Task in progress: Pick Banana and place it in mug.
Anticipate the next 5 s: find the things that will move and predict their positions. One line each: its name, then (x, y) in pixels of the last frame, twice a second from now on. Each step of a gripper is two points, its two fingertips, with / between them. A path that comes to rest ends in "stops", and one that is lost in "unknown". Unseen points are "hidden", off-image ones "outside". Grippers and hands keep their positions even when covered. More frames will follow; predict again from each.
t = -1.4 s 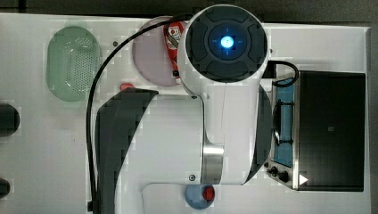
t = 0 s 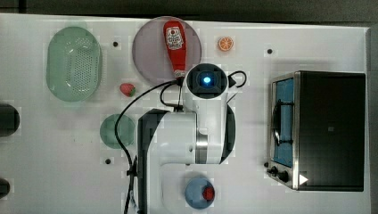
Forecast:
yellow peeled banana: hidden hidden hidden hidden hidden hidden hidden (123, 129) (115, 127) hidden hidden
gripper: (215, 121)/(186, 119) (212, 110)/(188, 116) (209, 126)/(188, 133) (200, 127)/(192, 130) (213, 123)/(204, 126) (219, 116)/(206, 118) (176, 123)/(161, 125) (116, 138)/(102, 136) (113, 131)/(102, 128) (139, 145)/(118, 138) (135, 130)/(108, 120)

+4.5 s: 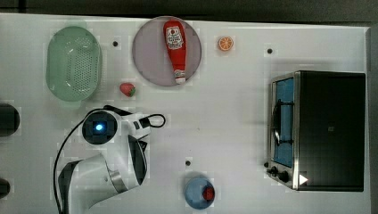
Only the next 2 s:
gripper: (138, 145)/(118, 138) (135, 131)/(108, 121) (172, 127)/(142, 107) (229, 135)/(199, 105) (251, 148)/(223, 115)

